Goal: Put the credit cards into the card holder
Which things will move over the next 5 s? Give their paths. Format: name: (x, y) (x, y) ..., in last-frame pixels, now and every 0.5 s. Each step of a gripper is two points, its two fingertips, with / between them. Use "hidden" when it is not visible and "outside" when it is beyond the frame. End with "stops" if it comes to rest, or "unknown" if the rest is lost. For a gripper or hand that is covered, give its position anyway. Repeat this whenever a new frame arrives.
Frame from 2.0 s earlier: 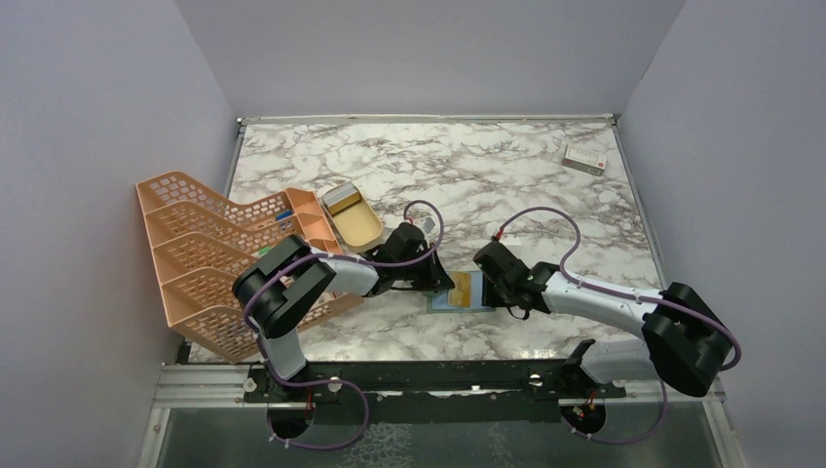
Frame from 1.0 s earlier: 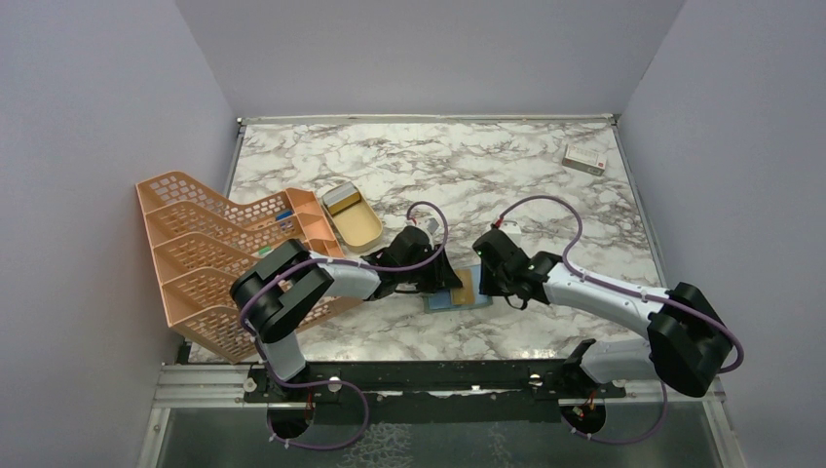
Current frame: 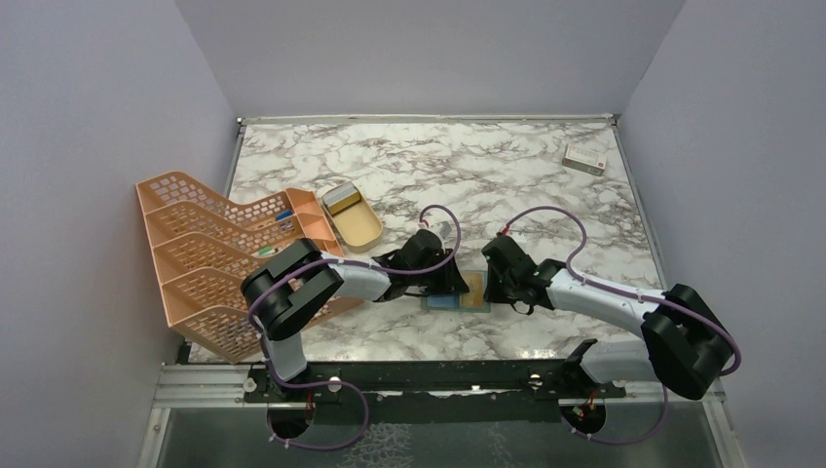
robot's left gripper: (463, 289)/(468, 289) (457, 280)/(467, 279) (440, 245)/(453, 247) (367, 187)/(383, 193) (341, 187)/(353, 195) (341, 188)/(352, 198) (341, 188)/(351, 197) (342, 189)/(347, 194) (340, 189)/(344, 193) (341, 189)/(343, 190) (355, 189)/(355, 189)
robot's right gripper: (485, 295)/(491, 295) (486, 294)/(493, 294) (478, 280)/(490, 280) (461, 281)/(473, 282) (456, 281)/(467, 281) (456, 280)/(468, 280) (457, 277)/(469, 278) (460, 279)/(471, 280) stops

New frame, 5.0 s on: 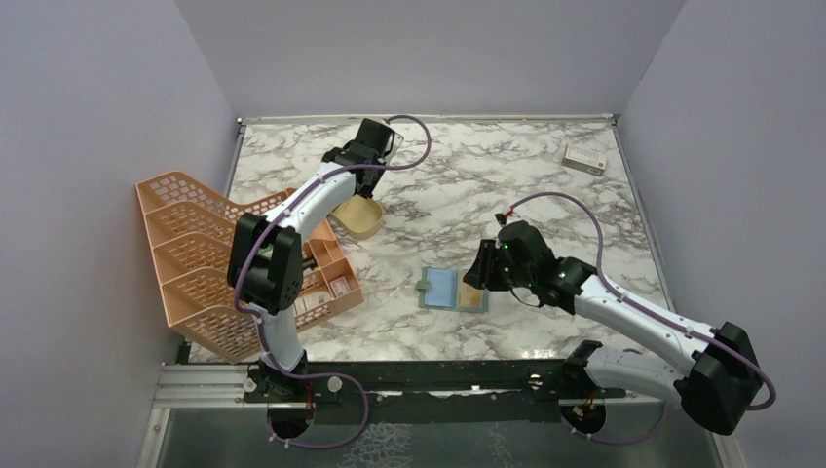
gold card with black stripe: hidden (390, 205) (412, 241) (428, 269) (426, 276) (425, 280) (425, 283) (427, 283) (435, 280) (455, 274) (466, 276)
robot's left gripper: (358, 187)/(358, 187) (393, 200)/(393, 200) (424, 248)/(424, 248) (423, 258)/(423, 258) (422, 266)/(422, 266) (422, 268)/(422, 268) (422, 270)/(422, 270) (423, 271)/(423, 271) (419, 265)/(426, 271) (414, 273)/(435, 284) (422, 291)/(430, 294)
robot's right gripper: (465, 278)/(476, 278) (458, 270)/(466, 269) (452, 263)/(461, 262) (443, 264)/(450, 263) (441, 264)/(442, 263) (438, 266)/(443, 264) (437, 266)/(445, 264) (440, 265)/(441, 265) (447, 264)/(449, 264) (464, 260)/(465, 260) (477, 257)/(478, 257)

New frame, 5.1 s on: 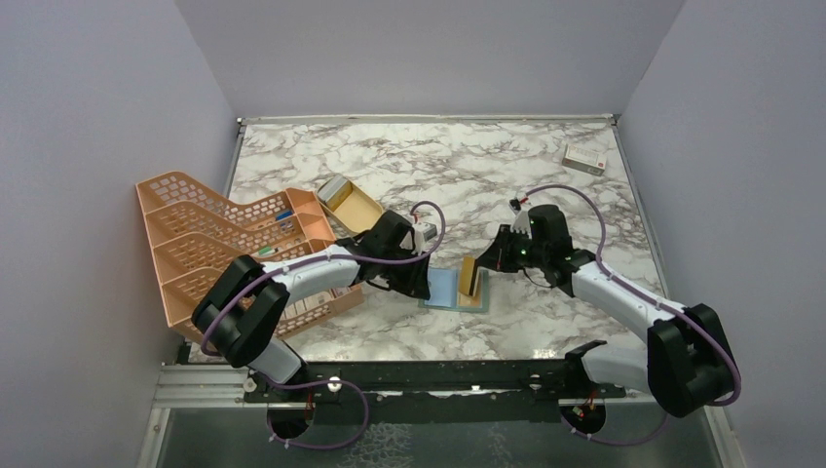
gold card with black stripe: (469, 277) (465, 280) (462, 284) (460, 288) stops
robot's right gripper: (477, 261)/(478, 261) (472, 265)/(473, 265) (470, 268)/(471, 268) (470, 274)/(471, 275) (468, 278)/(469, 278) (465, 277)/(466, 277) (463, 274)/(464, 275) (463, 275)/(464, 275) (461, 273)/(462, 274) (464, 263)/(474, 265) (460, 273)/(474, 275)

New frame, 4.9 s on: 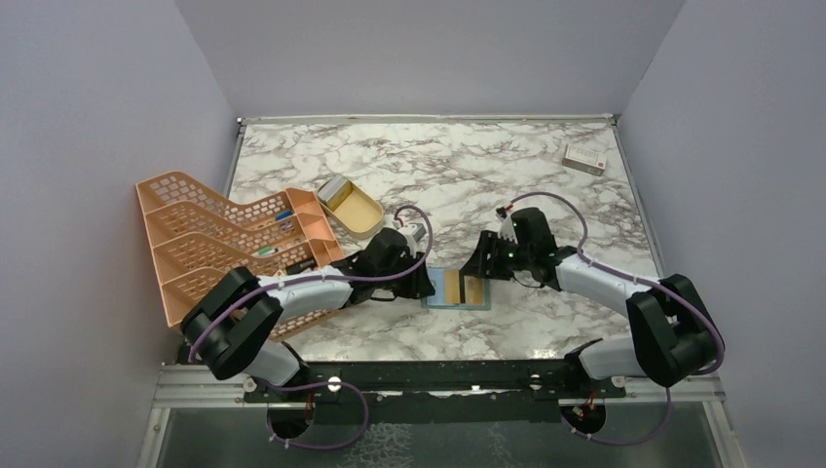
robot's left gripper: (428, 290)/(434, 291) (423, 291)/(425, 291) (425, 293)/(425, 293) (426, 294)/(427, 294) (426, 295)/(428, 295) (426, 293)/(428, 294) (419, 287)/(427, 288) (382, 221)/(402, 227) (363, 207)/(381, 213) (431, 272)/(439, 274) (434, 289)/(447, 289)
robot's right gripper: (461, 271)/(474, 274) (455, 280)/(469, 283) (449, 280)/(463, 283) (441, 281)/(453, 284) (450, 283)/(464, 287) (446, 285)/(459, 288) (452, 282)/(466, 285) (453, 273)/(466, 273) (455, 276)/(462, 276) (456, 290)/(460, 290) (456, 289)/(457, 289)

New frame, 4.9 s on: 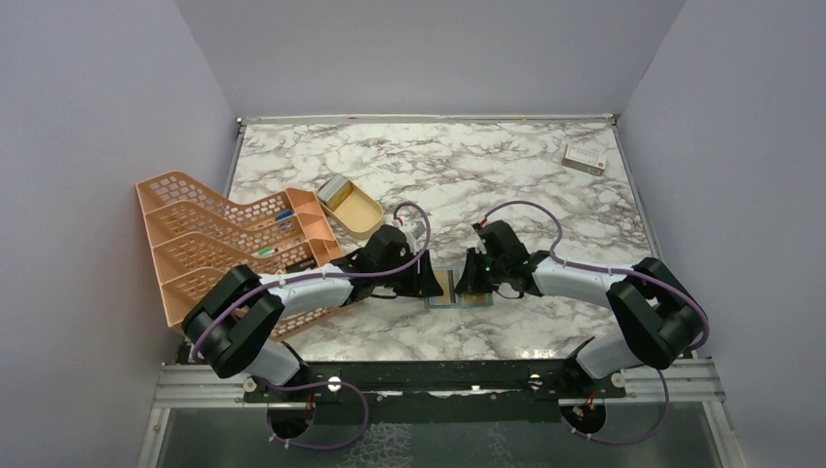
gold card with black stripe: (443, 287) (440, 286) (440, 286) (440, 286) (440, 286) (440, 286) (440, 286) (440, 286) (450, 286) (464, 286) (471, 286)
robot's left gripper: (431, 291)/(443, 292) (433, 286)/(448, 287) (429, 287)/(444, 287) (429, 287)/(444, 287) (430, 288)/(445, 287) (431, 288)/(446, 288) (431, 288)/(446, 288) (433, 289)/(448, 288) (440, 290)/(454, 289) (448, 286)/(461, 285) (465, 277)/(478, 277)
robot's right gripper: (457, 290)/(459, 290) (452, 288)/(455, 288) (452, 289)/(455, 290) (453, 290)/(456, 290) (456, 291)/(458, 291) (455, 292)/(457, 292) (455, 292)/(457, 292) (453, 292)/(455, 292) (453, 292)/(455, 292) (454, 285)/(459, 285) (482, 272)/(487, 272)

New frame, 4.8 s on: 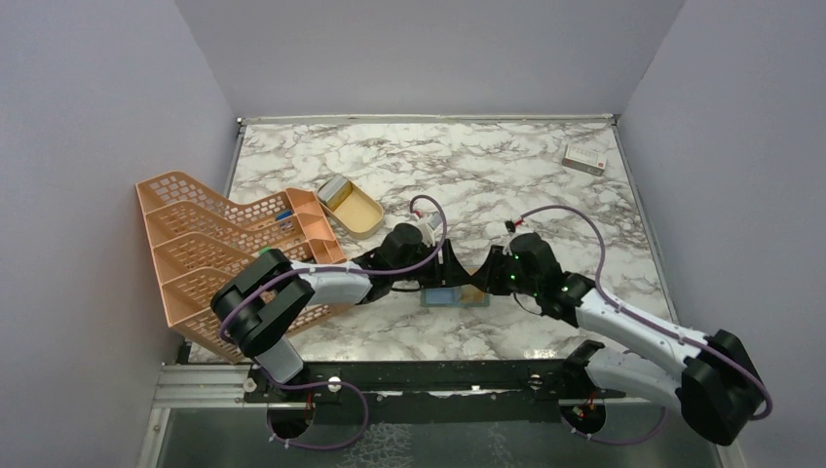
gold credit card: (341, 194) hidden hidden hidden hidden hidden hidden hidden hidden (350, 191) (381, 206)
robot's left gripper: (460, 280)/(473, 280) (461, 276)/(474, 276) (408, 207)/(432, 213) (343, 190)/(370, 199) (331, 185)/(350, 193) (330, 188)/(342, 194) (330, 188)/(337, 192) (333, 189)/(337, 191) (336, 189)/(336, 190) (348, 186)/(348, 186) (379, 190)/(379, 190)

